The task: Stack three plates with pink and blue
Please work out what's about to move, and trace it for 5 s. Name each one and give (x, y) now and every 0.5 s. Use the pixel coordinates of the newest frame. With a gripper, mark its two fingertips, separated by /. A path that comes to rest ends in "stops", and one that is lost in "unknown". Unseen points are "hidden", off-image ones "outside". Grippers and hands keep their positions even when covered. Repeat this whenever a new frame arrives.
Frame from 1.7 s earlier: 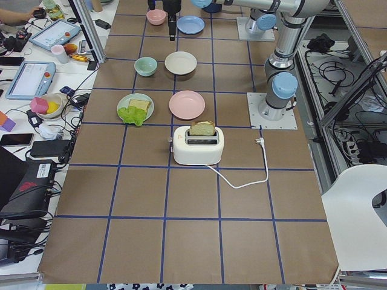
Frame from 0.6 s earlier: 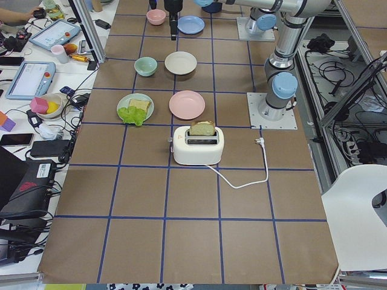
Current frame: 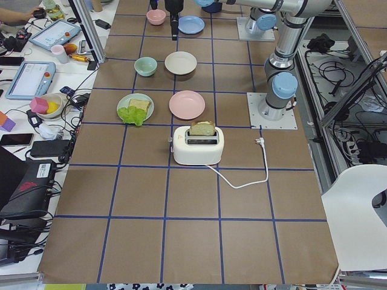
pink plate: (187, 105) (187, 105) (187, 105) (187, 105) (187, 105) (187, 105) (187, 105) (188, 104) (190, 104) (186, 90) (181, 76)
robot's left gripper: (175, 41)/(174, 28) (176, 41)/(176, 28) (176, 41)/(176, 28) (176, 41)/(175, 29) (176, 53)/(175, 41) (182, 79)/(180, 67) (188, 93)/(186, 82) (190, 95)/(188, 87) (188, 92)/(188, 91) (187, 86)/(187, 86) (182, 63)/(183, 63)
robot's right gripper: outside outside outside outside outside outside outside outside outside (189, 1)/outside (190, 7)/(189, 1)

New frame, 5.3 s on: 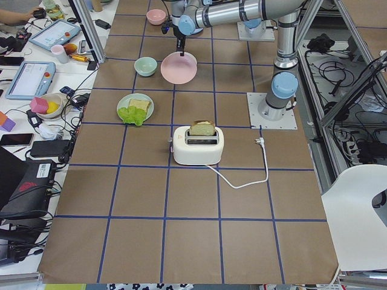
blue plate: (190, 25) (190, 25) (190, 25) (190, 25) (190, 25) (190, 25) (190, 25) (189, 25) (188, 25) (186, 21) (184, 17)
robot's left gripper: (183, 52)/(183, 52) (183, 46)/(183, 45) (185, 49)/(185, 49) (185, 51)/(185, 50) (179, 47)/(181, 43) (172, 41)/(175, 32) (168, 33)/(170, 20) (178, 39)/(179, 26) (184, 48)/(184, 34) stops
robot's right gripper: (190, 9)/(189, 4) (189, 13)/(188, 10) (186, 15)/(186, 12) (184, 16)/(185, 13) (186, 18)/(186, 14) (187, 18)/(187, 15) (188, 20)/(188, 17) (189, 20)/(189, 18) (188, 19)/(188, 19) (187, 16)/(187, 16) (185, 11)/(185, 11)

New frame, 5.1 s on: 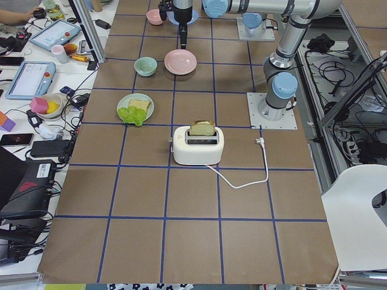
blue plate: (183, 16) (178, 24) (173, 32) (173, 42) (174, 49) (175, 53) (177, 56) (177, 57) (178, 58) stops
robot's right gripper: (184, 12)/(184, 11) (180, 15)/(180, 15) (177, 24)/(177, 24) (177, 32)/(177, 32) (178, 41)/(178, 41) (180, 46)/(180, 46) (181, 48)/(181, 47) (181, 49)/(181, 49) (181, 49)/(182, 49) (181, 49)/(182, 48) (180, 49)/(182, 45)

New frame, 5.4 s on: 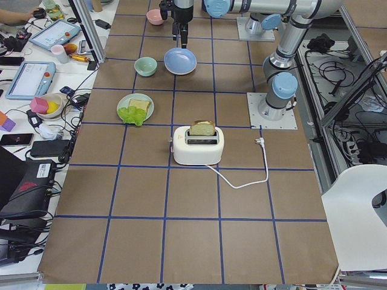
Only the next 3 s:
robot's right gripper: (175, 42)/(178, 37) (173, 28)/(174, 22) (173, 15)/(173, 7) (179, 1)/outside outside outside outside

